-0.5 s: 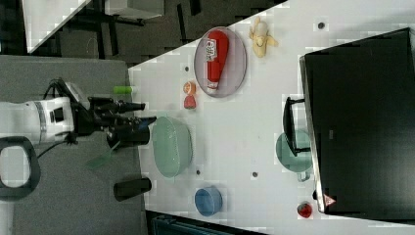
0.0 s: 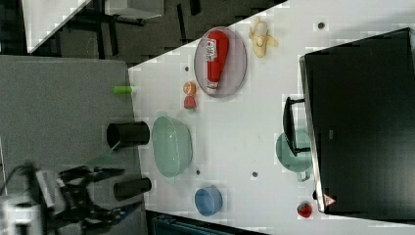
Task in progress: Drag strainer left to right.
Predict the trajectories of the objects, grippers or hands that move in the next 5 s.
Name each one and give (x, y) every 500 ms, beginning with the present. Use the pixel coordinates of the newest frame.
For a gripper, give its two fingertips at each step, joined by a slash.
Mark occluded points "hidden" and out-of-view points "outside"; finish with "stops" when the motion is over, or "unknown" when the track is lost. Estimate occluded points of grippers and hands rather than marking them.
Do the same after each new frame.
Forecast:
green oval strainer: (172, 146) (172, 146) (172, 146) (173, 147) (174, 148) (183, 147) (194, 144) (205, 142) (220, 140) (236, 137) (248, 134)
black robot gripper: (124, 171)/(143, 203) (134, 164)/(147, 192) (143, 157)/(151, 181) (156, 148)/(161, 171) (174, 137)/(177, 161) (189, 132)/(191, 158) (202, 130)/(203, 158) (215, 129)/(215, 157) (232, 125)/(233, 155) (251, 121)/(253, 153) (253, 119)/(257, 152)

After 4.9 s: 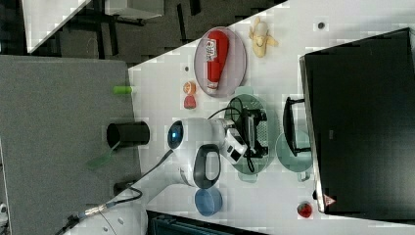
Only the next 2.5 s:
black robot gripper: (266, 117)/(268, 151) (213, 122)/(223, 155) (160, 126)/(179, 159) (133, 131)/(155, 163) (138, 138)/(156, 166) (141, 143)/(156, 168)

